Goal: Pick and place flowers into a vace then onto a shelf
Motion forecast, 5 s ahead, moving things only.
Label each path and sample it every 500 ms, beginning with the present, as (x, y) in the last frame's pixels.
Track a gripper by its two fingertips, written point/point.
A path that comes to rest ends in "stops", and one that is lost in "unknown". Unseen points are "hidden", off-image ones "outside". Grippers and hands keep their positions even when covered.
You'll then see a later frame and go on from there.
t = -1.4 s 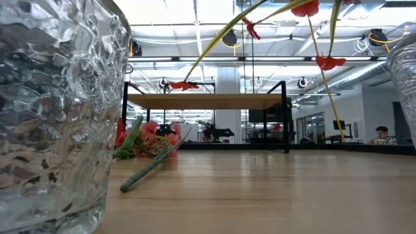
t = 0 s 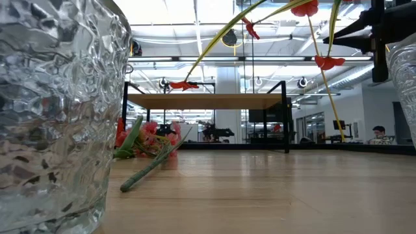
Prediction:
red flower bunch: (107, 139) (107, 139) (107, 139) (107, 139) (107, 139) (107, 139) (107, 139) (107, 139) (112, 135) (116, 116) (117, 62)
robot's left gripper: outside outside (137, 20)/(138, 13) (118, 57)/(124, 52) (66, 74)/(81, 70) (30, 100)/(69, 98) (22, 120)/(59, 121) (12, 138)/(49, 138) (40, 139)/(42, 139) (60, 121)/(60, 121) (99, 29)/(100, 29)
robot's right gripper: (324, 39)/(324, 39) (332, 51)/(332, 51) stops

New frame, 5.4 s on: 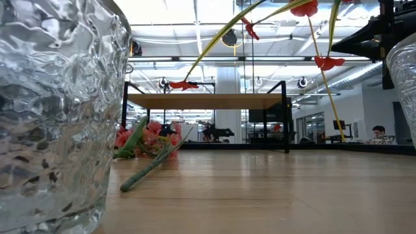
red flower bunch: hidden hidden hidden hidden hidden hidden hidden hidden (149, 7) (155, 12) (160, 16)

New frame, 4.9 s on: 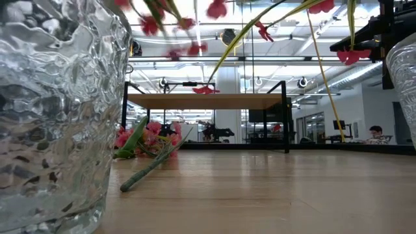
textured glass vase: (57, 114) (58, 114) (59, 114) (66, 113) (77, 113) (89, 112) (93, 112) stops
red flower bunch: (159, 16) (162, 16) (165, 16) (156, 17) (139, 18) (123, 19) (126, 19) (131, 18) stops
robot's left gripper: outside outside outside outside outside outside outside outside outside (164, 43)/(164, 42) (135, 76)/(138, 74)

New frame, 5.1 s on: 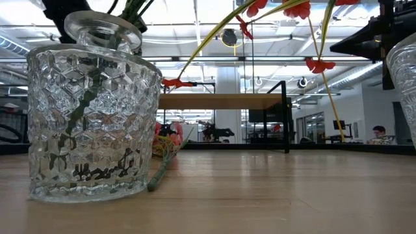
robot's left gripper: (128, 81)/(131, 79) (126, 87)/(128, 87) (150, 75)/(154, 72) (159, 86)/(162, 84) (173, 91)/(174, 90) (129, 111)/(134, 111) (125, 116)/(130, 115) (120, 126)/(135, 124) (113, 133)/(138, 129) (117, 145)/(132, 143) (116, 136)/(118, 136)

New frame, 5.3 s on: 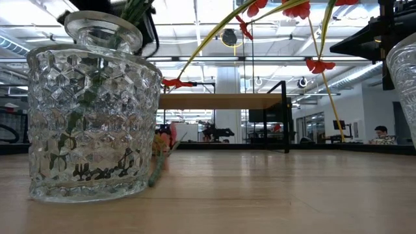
pink flower bunch: (153, 149) (152, 149) (147, 148) (140, 147) (141, 147) (144, 147) stops
robot's left gripper: (113, 118)/(115, 118) (97, 94)/(98, 94) (93, 76)/(95, 76) (91, 69)/(94, 68) (121, 20)/(126, 12) (124, 36)/(131, 29) (111, 84)/(119, 81) (98, 101)/(113, 99) (97, 120)/(122, 118) (106, 132)/(130, 134) (117, 140)/(127, 140)

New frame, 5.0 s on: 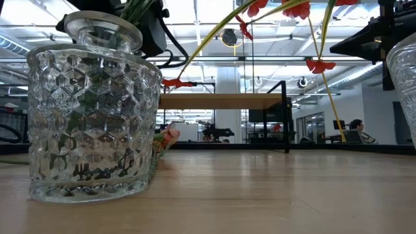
tulip with broad green leaves: (101, 147) (91, 139) (75, 109) (62, 81) hidden hidden hidden hidden hidden hidden (88, 1)
robot's left gripper: (117, 140)/(127, 140) (120, 133)/(123, 133) (133, 85)/(135, 84) (121, 39)/(122, 38) outside outside outside outside outside outside outside

